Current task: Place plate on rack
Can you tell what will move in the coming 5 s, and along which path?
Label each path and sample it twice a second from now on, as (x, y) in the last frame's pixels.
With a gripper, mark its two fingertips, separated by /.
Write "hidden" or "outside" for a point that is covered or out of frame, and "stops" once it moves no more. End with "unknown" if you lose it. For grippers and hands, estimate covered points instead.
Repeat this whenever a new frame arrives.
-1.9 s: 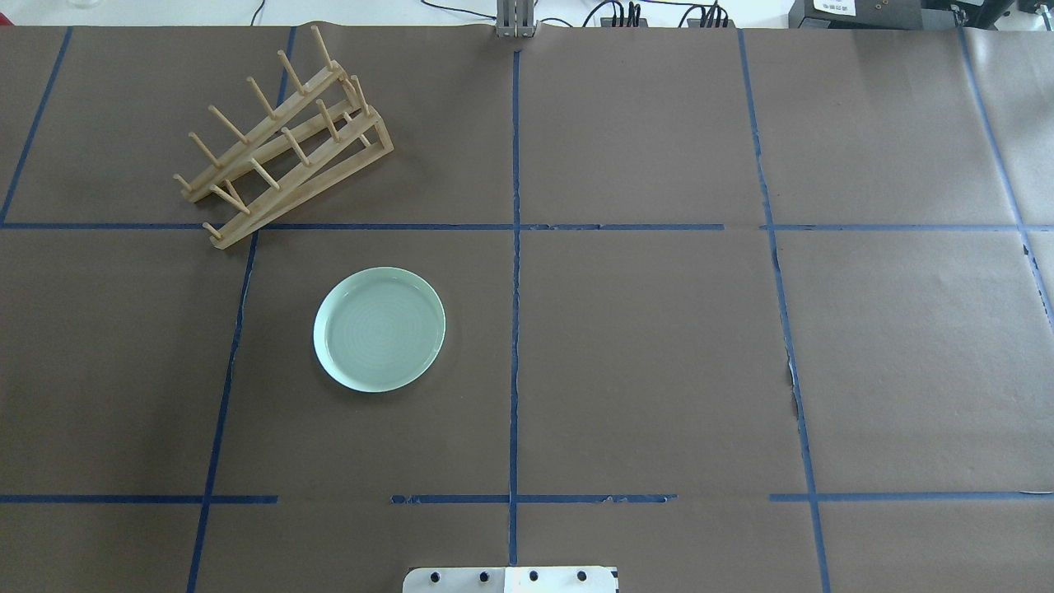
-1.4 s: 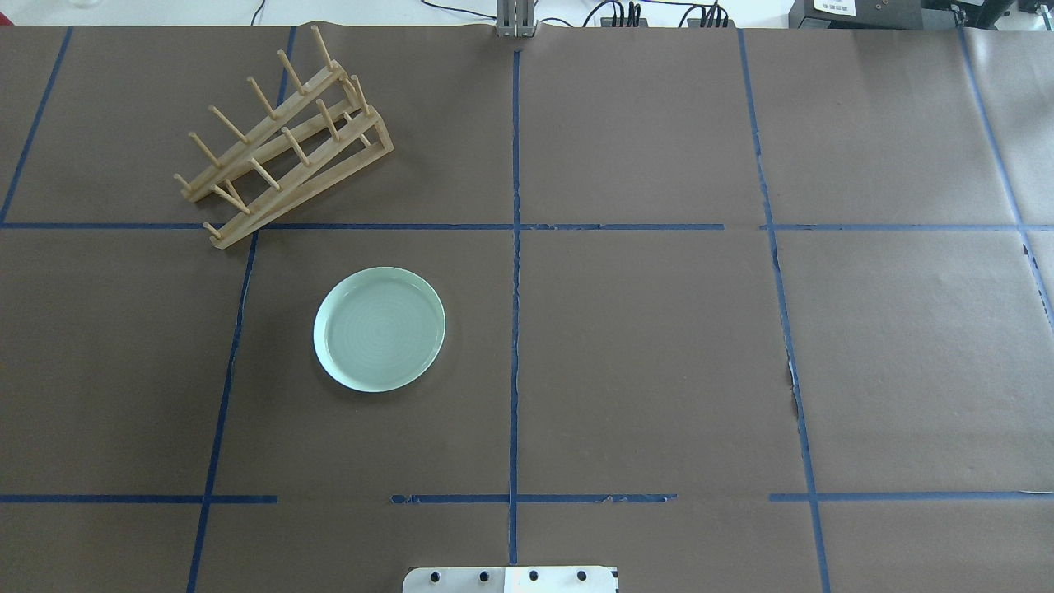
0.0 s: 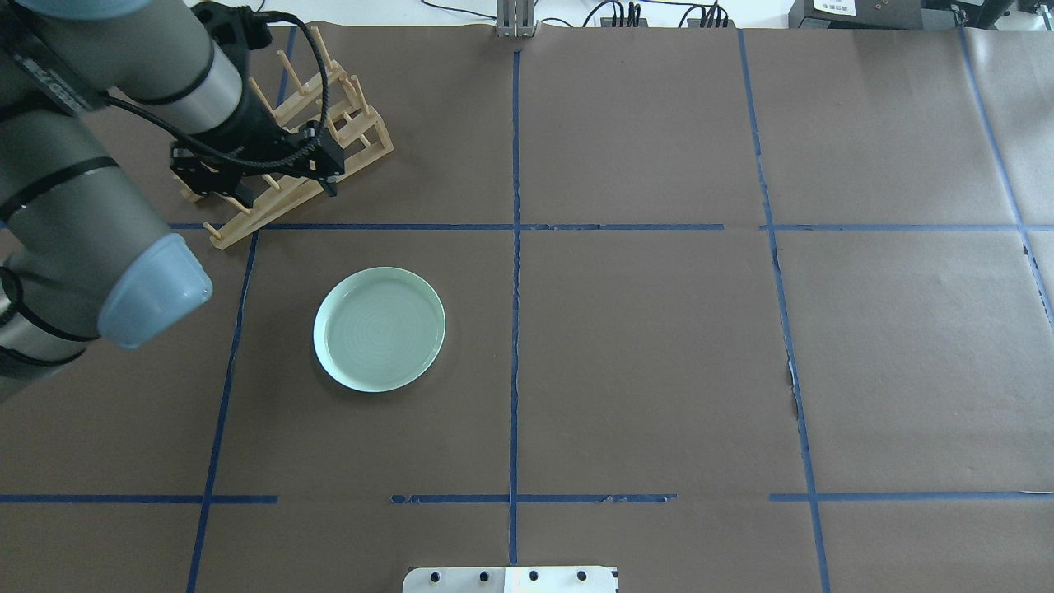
pale green plate: (379, 329) (379, 329) (379, 329) (379, 329) (379, 329) (379, 329) (378, 329) (378, 337) (376, 343) (342, 289) (276, 200)
robot's left gripper: (247, 197)/(324, 189) (321, 244)/(395, 237) (358, 292)/(427, 284) (389, 310)/(451, 303) (401, 320)/(457, 312) (403, 328)/(452, 322) (411, 334)/(452, 329) (425, 335)/(446, 333) (437, 332)/(440, 332) (417, 291)/(420, 290) (355, 172)/(357, 172)

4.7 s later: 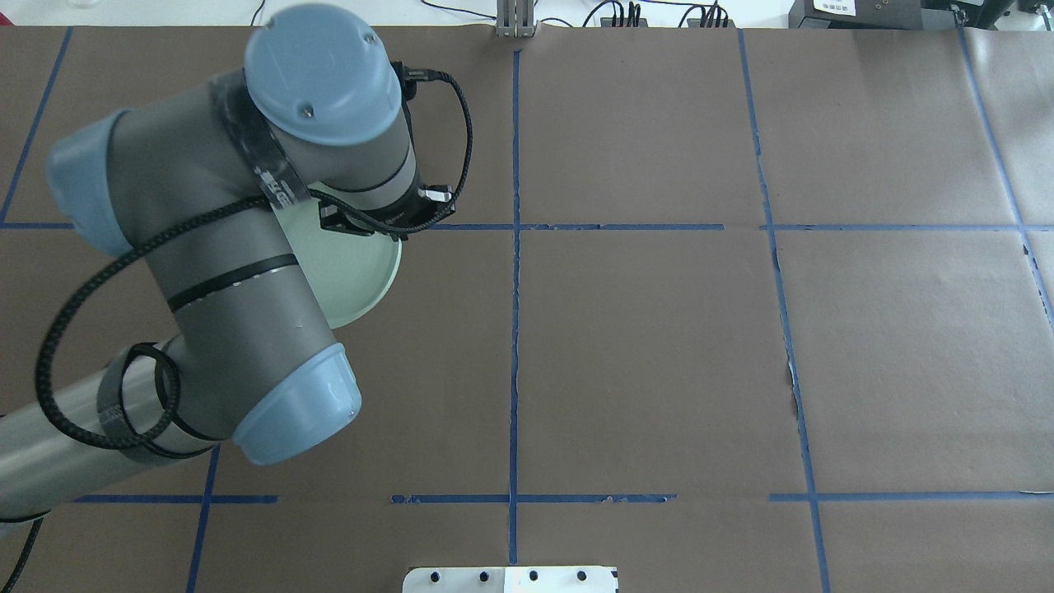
pale green plate: (319, 250) (241, 159) (175, 74) (214, 38) (248, 11) (264, 17) (270, 19) (281, 12) (300, 3) (313, 5) (310, 13)
robot's left gripper: (398, 239)/(400, 238) (306, 113)/(309, 113) (250, 10)/(252, 10) outside outside outside outside outside outside outside outside

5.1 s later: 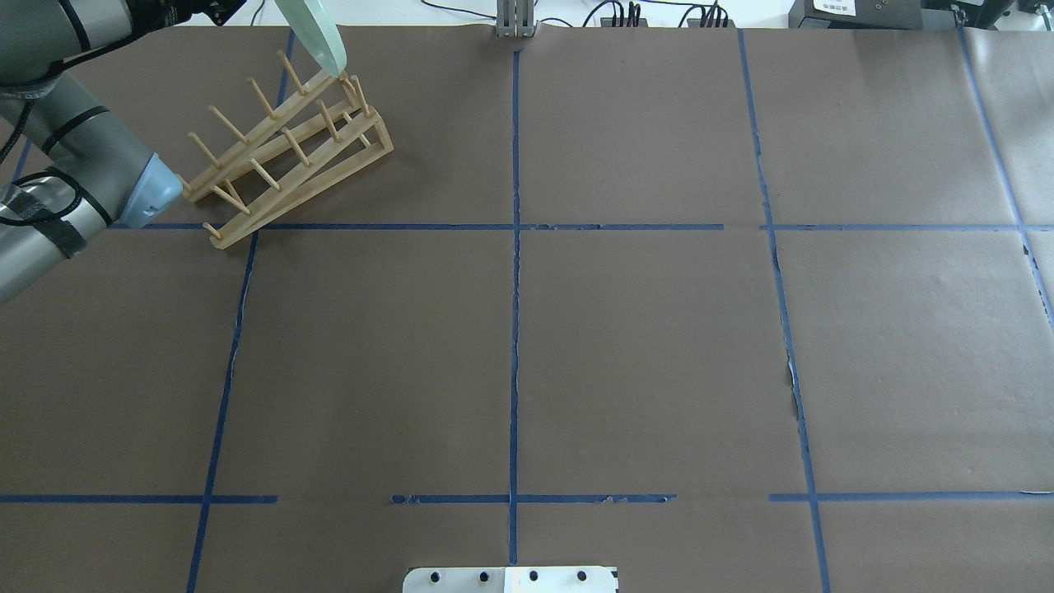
pale green plate: (308, 15) (309, 27) (311, 41) (313, 56) (311, 65) (324, 63) stops
robot's left gripper: outside outside outside outside (299, 10)/(299, 9) (294, 30)/outside (284, 39)/outside (248, 22)/outside (156, 3)/outside (34, 6)/outside outside

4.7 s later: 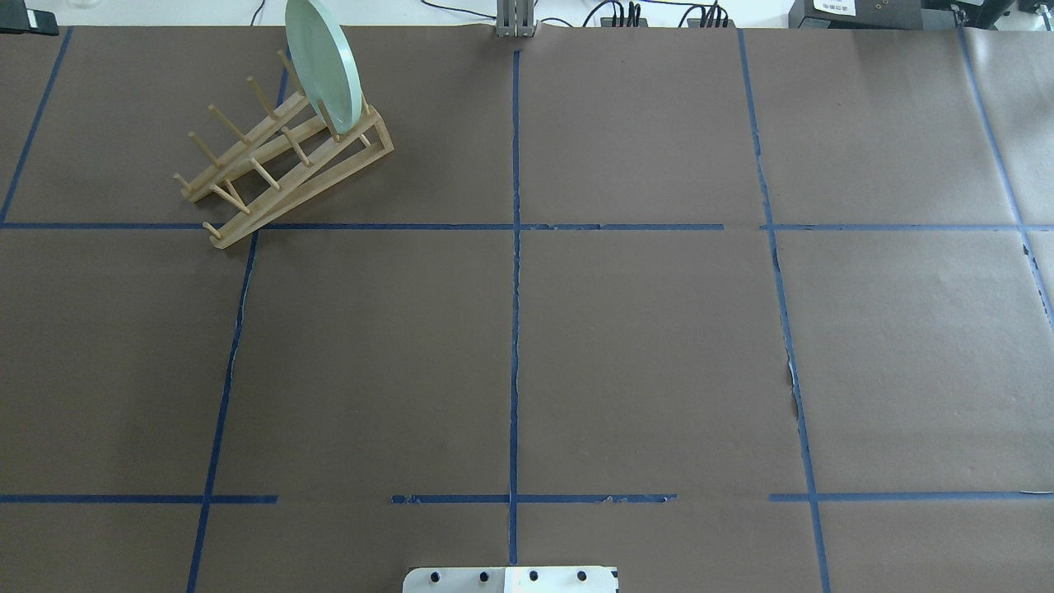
robot's left gripper: outside/(50, 22) outside outside outside outside stops

